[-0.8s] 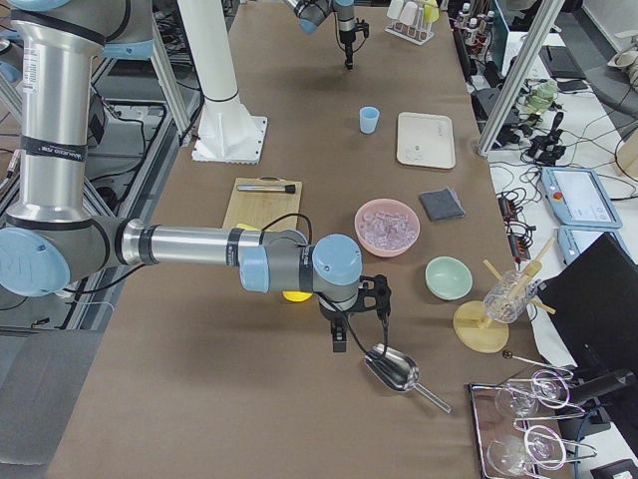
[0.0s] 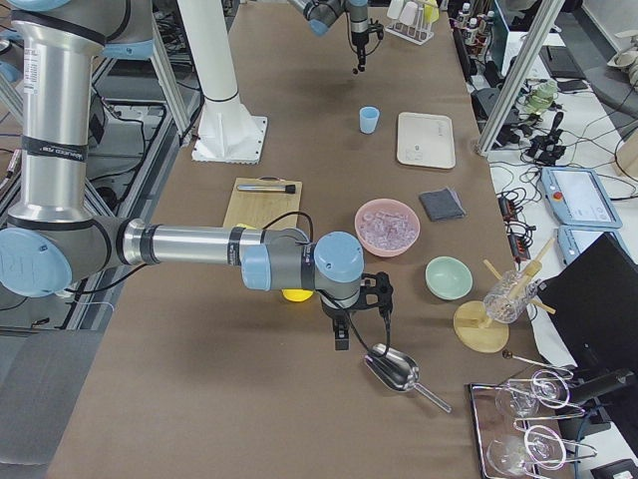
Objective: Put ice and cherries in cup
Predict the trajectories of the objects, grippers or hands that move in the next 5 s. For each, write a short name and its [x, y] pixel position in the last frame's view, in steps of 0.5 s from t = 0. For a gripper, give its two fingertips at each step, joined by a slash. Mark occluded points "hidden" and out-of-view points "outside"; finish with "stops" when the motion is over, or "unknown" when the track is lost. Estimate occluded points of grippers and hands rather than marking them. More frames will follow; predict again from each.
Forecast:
small dark cherry: [355, 71] [369, 86] [382, 100] [379, 106] [377, 111] hidden hidden hidden hidden hidden hidden
right gripper: [362, 71]/[361, 68] [377, 84]/[375, 81] [391, 96]/[389, 93] [387, 100]/[385, 97] [384, 103]/[382, 100] [378, 95]/[376, 91] outside outside outside outside outside

